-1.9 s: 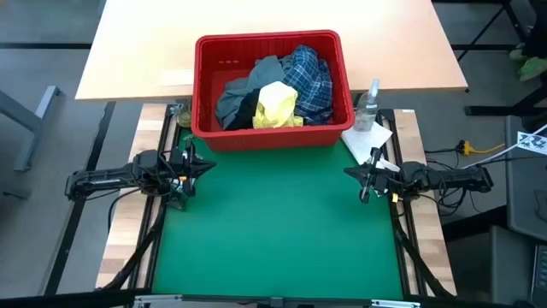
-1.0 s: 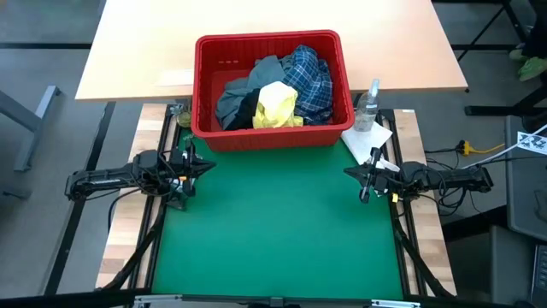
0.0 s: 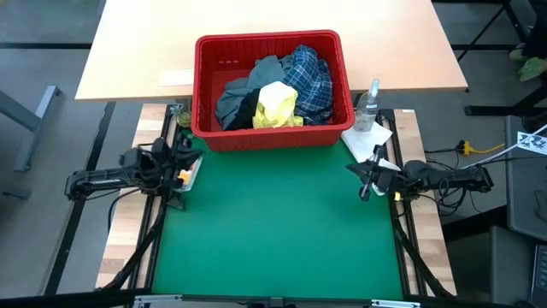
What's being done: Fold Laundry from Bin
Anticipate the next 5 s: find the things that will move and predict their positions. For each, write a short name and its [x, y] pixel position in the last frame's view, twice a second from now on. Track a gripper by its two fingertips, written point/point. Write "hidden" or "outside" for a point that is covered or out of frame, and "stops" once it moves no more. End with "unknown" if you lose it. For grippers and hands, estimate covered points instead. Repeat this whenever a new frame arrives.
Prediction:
black boxer shorts: [245, 112] [245, 112] [245, 112] [245, 112] [245, 112] [245, 112] [245, 112] [245, 112] [247, 109] [255, 95] [260, 97]
left gripper: [203, 151]/[203, 153] [201, 140]/[201, 145] [222, 119]/[227, 127] [246, 108]/[251, 116] [254, 102]/[259, 114] [252, 107]/[259, 117] [251, 109]/[257, 118] [252, 109]/[255, 113] [255, 92]/[257, 94] [258, 67]/[259, 70] [259, 59]/[259, 62]
right gripper: [346, 167]/[346, 165] [350, 163]/[351, 160] [351, 157]/[352, 153] [351, 157]/[352, 153] [352, 157]/[352, 154] [352, 158]/[353, 155] [352, 158]/[353, 155] [352, 158]/[353, 155] [351, 156]/[352, 153] [354, 154]/[356, 151] [362, 149]/[367, 141]

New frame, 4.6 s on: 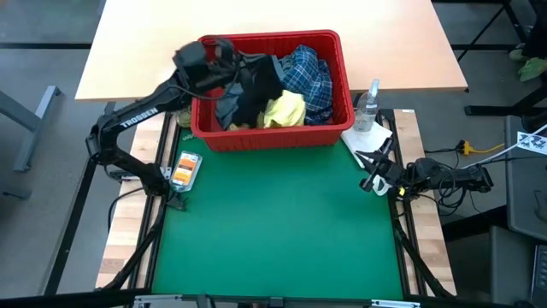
black boxer shorts: [257, 92] [260, 98] [261, 101] [261, 102] [261, 102] [262, 102] [262, 102] [264, 108] [268, 112] [285, 144] [289, 164]
left gripper: [258, 62]/[259, 65] [259, 58]/[260, 61] [261, 57]/[261, 60] [262, 58]/[262, 61] [262, 58]/[262, 61] [262, 58]/[262, 61] [262, 58]/[262, 61] [260, 72]/[259, 75] [248, 88]/[247, 91] [250, 133]/[248, 136] [252, 149]/[251, 152]
right gripper: [355, 153]/[356, 151] [364, 148]/[370, 138] [351, 150]/[356, 134] [314, 155]/[318, 139] [293, 150]/[298, 135] [288, 139]/[292, 125] [282, 127]/[285, 115] [286, 120]/[287, 116] [311, 112]/[312, 110] [342, 126]/[342, 122] [339, 146]/[339, 143]

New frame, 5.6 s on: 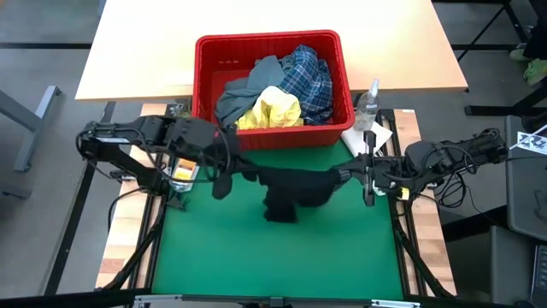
black boxer shorts: [292, 187] [295, 219] [295, 230] [295, 235] [295, 238] [297, 238] [298, 237] [299, 238] [300, 241] [301, 243] [301, 246]
left gripper: [255, 168]/[254, 170] [238, 204]/[236, 207] [242, 210]/[241, 212] [252, 207]/[251, 210] [260, 207]/[259, 210] [264, 209]/[263, 212] [268, 211]/[267, 214] [270, 216]/[269, 219] [269, 227]/[268, 229] [268, 238]/[266, 239] [270, 240]/[268, 242]
right gripper: [336, 169]/[336, 167] [344, 204]/[344, 202] [344, 211]/[343, 208] [342, 210]/[341, 207] [339, 210]/[339, 207] [337, 211]/[337, 209] [335, 212]/[335, 210] [336, 217]/[335, 215] [339, 229]/[338, 226] [343, 240]/[342, 237] [343, 242]/[341, 240]

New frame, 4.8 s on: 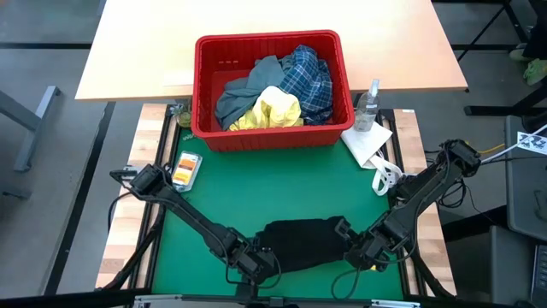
black boxer shorts: [301, 245] [301, 248] [301, 252] [301, 252] [301, 252] [301, 252] [301, 252] [300, 249] [299, 237] [298, 233] [297, 232]
left gripper: [268, 244]/[266, 246] [273, 235]/[271, 237] [279, 226]/[277, 228] [282, 221]/[276, 229] [283, 220]/[274, 229] [282, 220]/[275, 229] [280, 222]/[276, 227] [279, 221]/[277, 224] [278, 210]/[276, 213] [276, 215]/[272, 220] [274, 223]/[267, 231]
right gripper: [345, 246]/[344, 244] [339, 236]/[338, 234] [333, 226]/[332, 223] [337, 230]/[331, 222] [337, 230]/[330, 222] [336, 230]/[330, 222] [333, 227]/[329, 222] [330, 223]/[328, 220] [326, 213]/[325, 211] [327, 220]/[324, 215] [329, 230]/[324, 223]

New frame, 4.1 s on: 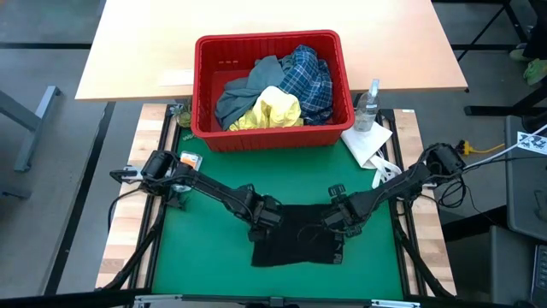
black boxer shorts: [298, 234] [297, 233] [297, 232] [296, 230] [296, 229] [296, 224] [293, 224] stops
left gripper: [278, 208]/[276, 210] [275, 216]/[271, 222] [273, 225]/[266, 233] [271, 234]/[262, 245] [267, 248]/[258, 255] [264, 251]/[262, 253] [261, 252]/[258, 254] [262, 249]/[257, 255] [269, 235]/[261, 246] [277, 214]/[270, 227] [274, 214]/[267, 227]
right gripper: [326, 211]/[324, 209] [328, 222]/[324, 216] [330, 232]/[325, 224] [332, 242]/[325, 232] [327, 245]/[323, 238] [324, 236]/[323, 234] [327, 229]/[325, 227] stops

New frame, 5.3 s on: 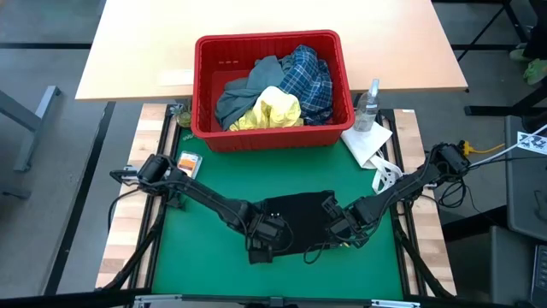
black boxer shorts: [291, 225] [291, 225] [291, 225] [287, 224] [284, 223] [282, 227] [294, 224] [305, 218] [309, 215] [310, 213] [312, 210]
left gripper: [270, 221]/[262, 233] [270, 212]/[263, 224] [268, 205]/[263, 215] [259, 208]/[257, 210] [256, 207]/[254, 210] [257, 208]/[255, 210] [281, 204]/[279, 207] [296, 197]/[294, 199] [302, 194]/[300, 196] [307, 192]/[305, 194] [311, 190]/[309, 192]

